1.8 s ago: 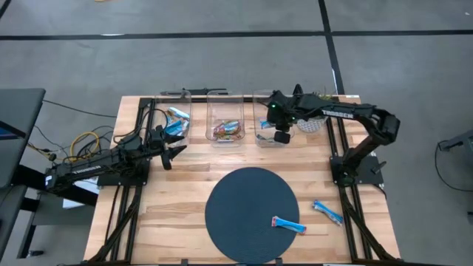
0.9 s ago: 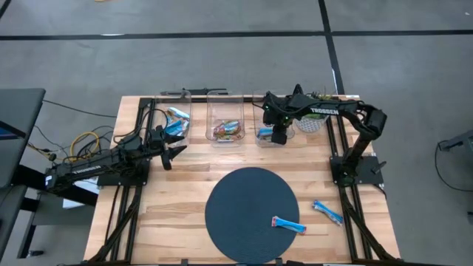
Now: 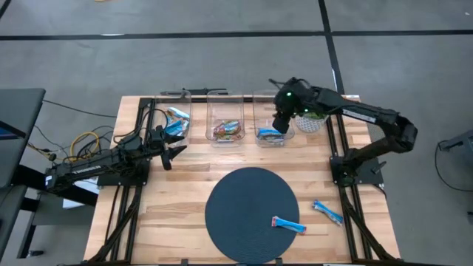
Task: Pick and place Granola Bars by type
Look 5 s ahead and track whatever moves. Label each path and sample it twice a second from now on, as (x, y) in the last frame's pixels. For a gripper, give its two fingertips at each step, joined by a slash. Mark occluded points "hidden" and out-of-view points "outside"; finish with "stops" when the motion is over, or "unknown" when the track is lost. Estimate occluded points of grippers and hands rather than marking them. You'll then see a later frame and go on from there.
robot's right gripper: (273, 117)/(276, 111) (278, 108)/(281, 103) (278, 124)/(280, 119) (277, 158)/(276, 153) (298, 206)/(293, 200) (308, 222)/(303, 216) (295, 216)/(295, 210) (291, 222)/(291, 216) (292, 227)/(291, 220) stops

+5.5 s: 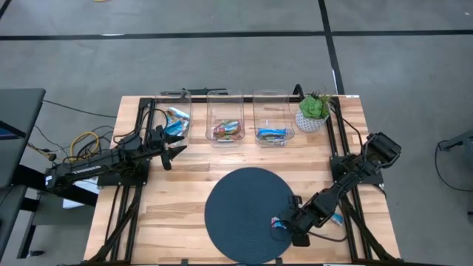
blue granola bar with red ends: (288, 226) (287, 226) (274, 222) (247, 201) (224, 161) (220, 130) (228, 117) (234, 106) (230, 114) (229, 121) (228, 127)
robot's right gripper: (288, 228)/(288, 223) (287, 227)/(287, 225) (275, 224)/(275, 222) (246, 203)/(245, 201) (219, 158)/(220, 156) (219, 132)/(219, 131) (227, 119)/(227, 118) (233, 108)/(233, 106) (230, 115)/(230, 113) (227, 124)/(227, 122) (228, 127)/(228, 126)

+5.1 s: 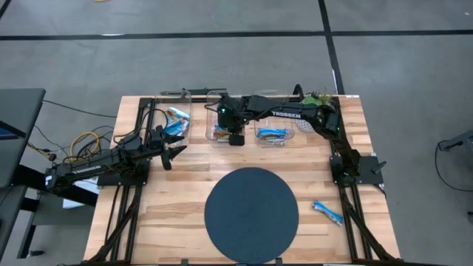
robot's right gripper: (229, 129)/(229, 128) (230, 133)/(230, 130) (230, 132)/(230, 130) (226, 120)/(226, 117) (236, 133)/(237, 130) (262, 152)/(263, 149) (291, 170)/(292, 168) (315, 187)/(316, 180) (330, 204)/(333, 194) (332, 218)/(334, 209) (328, 218)/(331, 209)

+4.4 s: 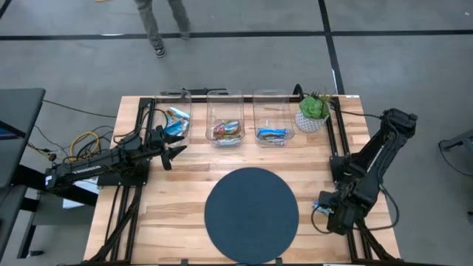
blue granola bar: (327, 212) (327, 212) hidden hidden (299, 202) (276, 185) (260, 159) (266, 142) (271, 126) (276, 113) (277, 115)
robot's right gripper: (332, 217)/(334, 208) (329, 218)/(331, 209) (328, 214)/(330, 208) (322, 211)/(322, 209) (297, 206)/(298, 204) (273, 189)/(273, 187) (257, 163)/(257, 161) (254, 128)/(254, 126) (261, 121)/(262, 119) (274, 113)/(274, 111) (278, 116)/(278, 114)

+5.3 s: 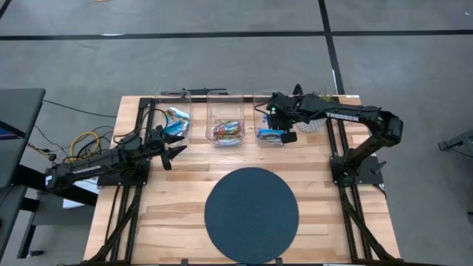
blue granola bar: (276, 123) (273, 131) stops
robot's right gripper: (278, 124)/(278, 121) (277, 134)/(276, 132) (276, 136)/(275, 134) (277, 138)/(276, 132) (276, 131)/(277, 124) (277, 143)/(279, 138) (284, 162)/(283, 157) (291, 172)/(288, 167) (298, 171)/(294, 166) (302, 170)/(299, 166) (297, 159)/(296, 154)

